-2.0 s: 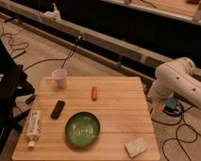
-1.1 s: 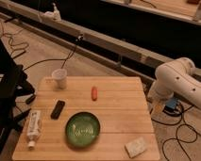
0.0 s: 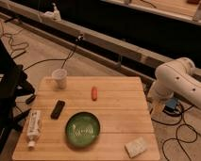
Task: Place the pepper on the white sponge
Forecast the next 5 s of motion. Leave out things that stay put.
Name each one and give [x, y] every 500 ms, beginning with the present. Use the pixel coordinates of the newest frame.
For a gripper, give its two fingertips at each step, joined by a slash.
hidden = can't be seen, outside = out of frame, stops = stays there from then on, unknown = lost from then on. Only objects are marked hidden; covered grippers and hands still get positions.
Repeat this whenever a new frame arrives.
robot's right gripper: [155, 114]/[150, 96] [150, 111]/[143, 93] [125, 103]/[115, 88] [118, 102]/[109, 87] [121, 102]/[111, 88] [116, 101]/[106, 87] [111, 99]/[102, 86] [113, 100]/[103, 87] [115, 99]/[103, 89] [109, 92]/[97, 83] [106, 91]/[95, 81]

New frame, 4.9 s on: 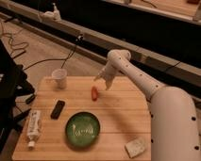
red pepper: [94, 94] [94, 94] [94, 94] [94, 94] [94, 94] [94, 94] [95, 94] [94, 95] [99, 89] [103, 89] [107, 98]
robot's right gripper: [106, 91]/[95, 81] [107, 92]/[95, 83] [104, 93]/[91, 85] [103, 96]/[91, 88] [102, 99]/[90, 91] [101, 99]/[90, 90] [98, 98]/[91, 93] [95, 96]/[94, 95] [101, 89]/[100, 89] [105, 88]/[104, 87] [110, 98]/[109, 97]

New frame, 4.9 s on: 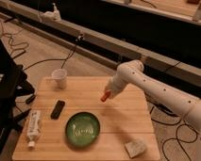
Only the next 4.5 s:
red pepper: [106, 96] [110, 105] [113, 111] [119, 115] [127, 125] [133, 132] [137, 138] [136, 142] [135, 144] [138, 145]
robot's right gripper: [108, 96]/[108, 95] [116, 108]/[115, 107] [116, 109]/[115, 108] [121, 115]/[121, 114] [134, 126]/[133, 125] [141, 137]/[140, 135] [140, 137]/[140, 135] [139, 143]/[138, 141] [141, 151]/[134, 136] [147, 155]/[136, 130]

